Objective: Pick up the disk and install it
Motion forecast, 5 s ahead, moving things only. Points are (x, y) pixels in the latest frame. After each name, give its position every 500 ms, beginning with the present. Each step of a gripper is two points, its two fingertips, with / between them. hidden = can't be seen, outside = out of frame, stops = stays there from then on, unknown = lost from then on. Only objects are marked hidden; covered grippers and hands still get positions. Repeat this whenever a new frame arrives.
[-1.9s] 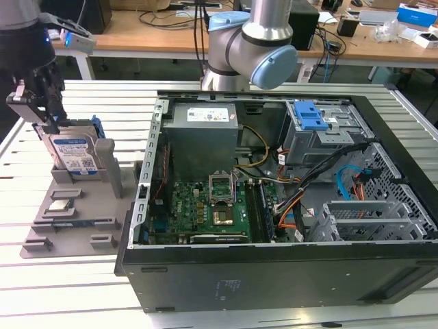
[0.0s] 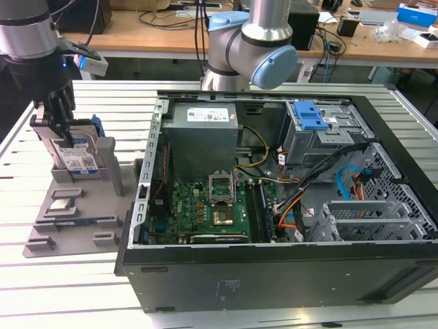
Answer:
hard disk in blue caddy: (75, 150) (75, 149) (74, 147) (73, 146) (72, 144) (72, 142) (70, 139) (69, 136) (68, 132) (66, 128) (65, 124)
gripper: (65, 139)/(61, 148) (65, 139)/(61, 148) (65, 139)/(61, 148) (64, 135)/(60, 145) (62, 132)/(58, 141) (61, 129)/(57, 139) (60, 126)/(56, 136) (58, 122)/(54, 131) (57, 118)/(53, 128) (55, 114)/(51, 123) (54, 110)/(49, 119)

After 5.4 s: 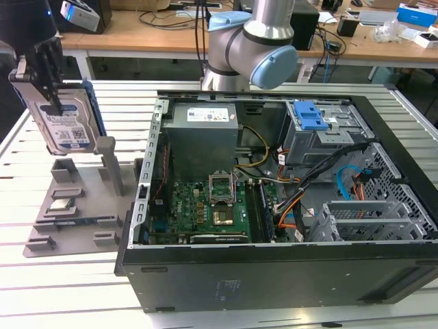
hard disk in blue caddy: (64, 121) (62, 117) (62, 114) (60, 108) (59, 103) (58, 101) (58, 100) (57, 99) (57, 98) (56, 96) (55, 94)
gripper: (53, 107)/(48, 116) (52, 102)/(47, 111) (50, 97)/(45, 106) (48, 91)/(43, 100) (47, 87)/(42, 96) (46, 84)/(41, 93) (46, 83)/(40, 92) (45, 82)/(40, 91) stops

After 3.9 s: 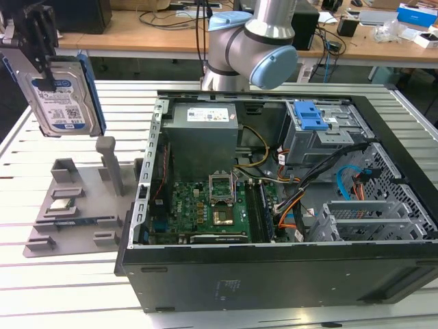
hard disk in blue caddy: (57, 98) (56, 96) (56, 94) (55, 93) (54, 90) (53, 87) (52, 84) (51, 79) (50, 74) (48, 67) (44, 56)
gripper: (46, 82)/(40, 91) (45, 81)/(40, 90) (45, 80)/(39, 89) (44, 76)/(38, 85) (42, 72)/(37, 81) (42, 70)/(36, 78) (41, 66)/(35, 75) (40, 62)/(34, 71) (38, 57)/(32, 65) (35, 48)/(29, 56) (31, 37)/(25, 45)

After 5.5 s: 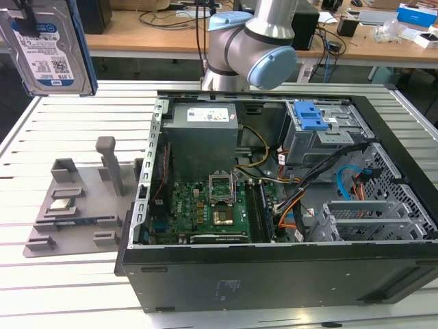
hard disk in blue caddy: (42, 47) (39, 39) (41, 35) (48, 35) (56, 35) (63, 34) (82, 35) (104, 35) (125, 35) (145, 35) (160, 35)
gripper: (28, 28)/(21, 35) (24, 18)/(17, 26) (22, 13)/(15, 20) (22, 12)/(15, 19) (34, 13)/(27, 20) (51, 13)/(45, 20) (66, 14)/(61, 21) (87, 14)/(82, 21) (110, 15)/(107, 22) (131, 15)/(129, 23) (149, 16)/(148, 23)

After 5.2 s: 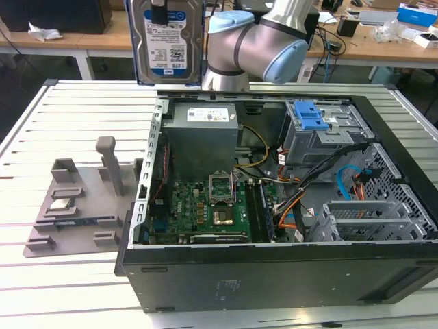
hard disk in blue caddy: (166, 36) (176, 36) (186, 36) (200, 36) (211, 36) (224, 36) (237, 37) (248, 37) (257, 37) (268, 37) (280, 37)
gripper: (154, 16)/(153, 23) (165, 17)/(164, 24) (177, 17)/(177, 24) (187, 17)/(187, 24) (201, 18)/(202, 25) (213, 18)/(215, 25) (225, 19)/(227, 26) (236, 19)/(238, 26) (245, 19)/(248, 26) (255, 20)/(258, 26) (268, 20)/(272, 27)

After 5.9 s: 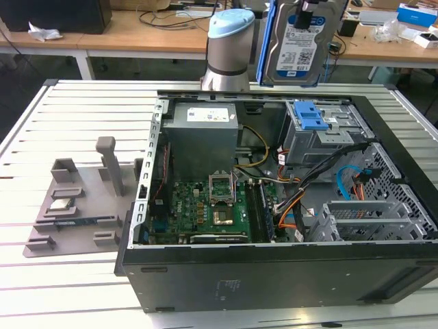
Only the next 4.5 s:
hard disk in blue caddy: (301, 38) (313, 38) (325, 38) (336, 39) (347, 39) (360, 39) (373, 39) (381, 40) stops
gripper: (290, 21)/(295, 28) (299, 21)/(304, 28) (312, 22)/(318, 28) (325, 22)/(332, 29) (335, 22)/(342, 29) (348, 23)/(355, 30) (361, 24)/(369, 30) (371, 24)/(379, 31) (371, 24)/(380, 31) (373, 28)/(381, 35)

